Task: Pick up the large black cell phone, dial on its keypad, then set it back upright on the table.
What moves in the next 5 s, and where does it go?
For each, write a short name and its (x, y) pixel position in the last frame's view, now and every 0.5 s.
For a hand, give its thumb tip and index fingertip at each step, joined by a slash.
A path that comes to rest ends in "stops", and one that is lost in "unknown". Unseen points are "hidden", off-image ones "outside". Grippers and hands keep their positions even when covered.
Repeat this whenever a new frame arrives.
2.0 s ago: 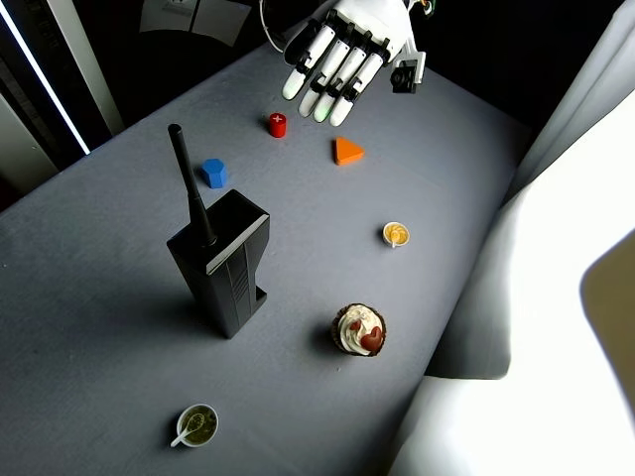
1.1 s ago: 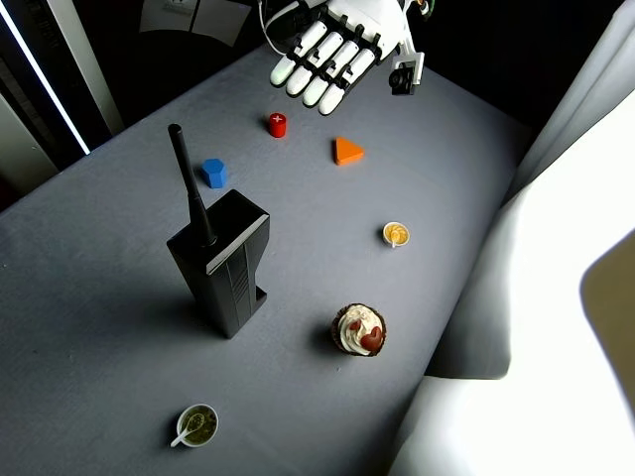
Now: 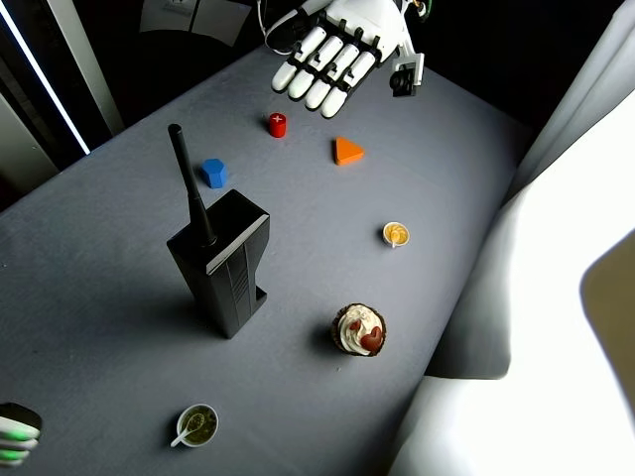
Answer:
large black cell phone with antenna: (222, 256) (222, 256) (222, 256) (222, 256) (222, 256) (222, 256) (222, 256) (222, 256) (215, 240) (212, 226) (208, 212)
left robot hand: (0, 313)/(40, 425) (58, 286)/(111, 408) (117, 258)/(182, 391) (147, 226)/(220, 361) (165, 199)/(249, 338) (179, 178)/(264, 325) (192, 188)/(266, 329) (208, 185)/(291, 314) (214, 186)/(294, 274) (205, 177)/(284, 242) (196, 167)/(274, 210)
right robot hand: (269, 43)/(277, 89) (270, 42)/(278, 89) (271, 42)/(278, 89) (271, 42)/(278, 89) (273, 42)/(281, 88) (275, 42)/(283, 87) (276, 42)/(284, 86) (279, 42)/(286, 85) (279, 42)/(287, 83) (287, 48)/(288, 89) (294, 54)/(290, 95)

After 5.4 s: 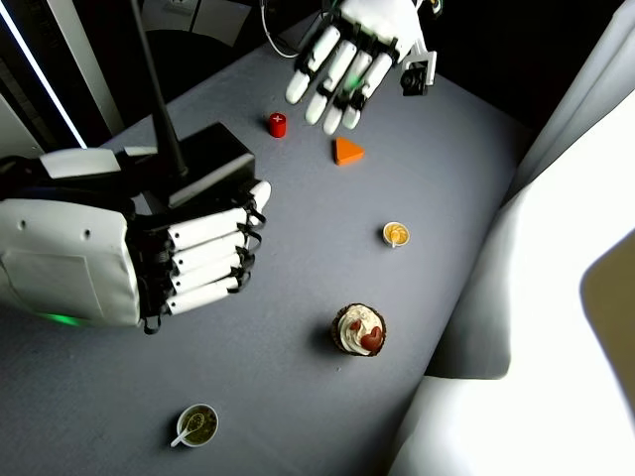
large black cell phone with antenna: (205, 201) (208, 185) (210, 168) (209, 169) (208, 173) (207, 174) (207, 176) (206, 178) (203, 176) (200, 185) (186, 230)
left robot hand: (189, 159)/(266, 184) (188, 135)/(277, 159) (187, 112)/(288, 134) (187, 110)/(288, 134) (186, 113)/(287, 138) (186, 115)/(286, 139) (186, 116)/(286, 140) (185, 118)/(285, 141) (181, 116)/(280, 138) (178, 129)/(274, 153) (161, 181)/(251, 210)
right robot hand: (301, 59)/(291, 100) (314, 87)/(296, 119) (327, 115)/(301, 138) (321, 143)/(290, 162) (313, 157)/(280, 174) (307, 161)/(275, 175) (308, 163)/(275, 176) (299, 176)/(265, 186) (295, 169)/(259, 175) (294, 121)/(265, 119) (257, 79)/(233, 62)

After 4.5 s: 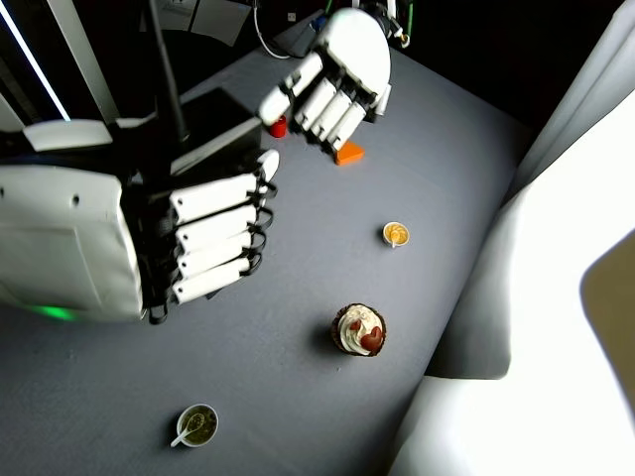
large black cell phone with antenna: (200, 185) (186, 230) (183, 260) (181, 271) (184, 270) (176, 276) (172, 278) (169, 279) (167, 280) (166, 282) (163, 293)
left robot hand: (178, 129)/(274, 153) (161, 181)/(251, 210) (157, 211)/(249, 243) (156, 227)/(245, 256) (160, 228)/(245, 256) (154, 233)/(236, 262) (150, 234)/(232, 264) (147, 235)/(229, 264) (144, 235)/(227, 265) (145, 227)/(237, 273) (145, 193)/(258, 314)
right robot hand: (294, 121)/(265, 119) (257, 79)/(233, 62) (275, 61)/(273, 81) (315, 57)/(298, 94) (333, 26)/(354, 131) (349, 30)/(373, 144) (346, 31)/(368, 145) (339, 30)/(360, 145) (332, 28)/(352, 145) stops

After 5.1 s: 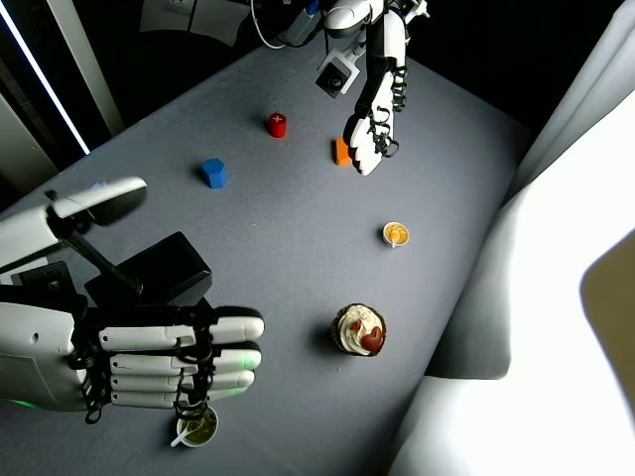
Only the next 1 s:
large black cell phone with antenna: (163, 296) (151, 281) (138, 277)
left robot hand: (145, 186)/(262, 322) (115, 138)/(264, 303) (104, 136)/(261, 311)

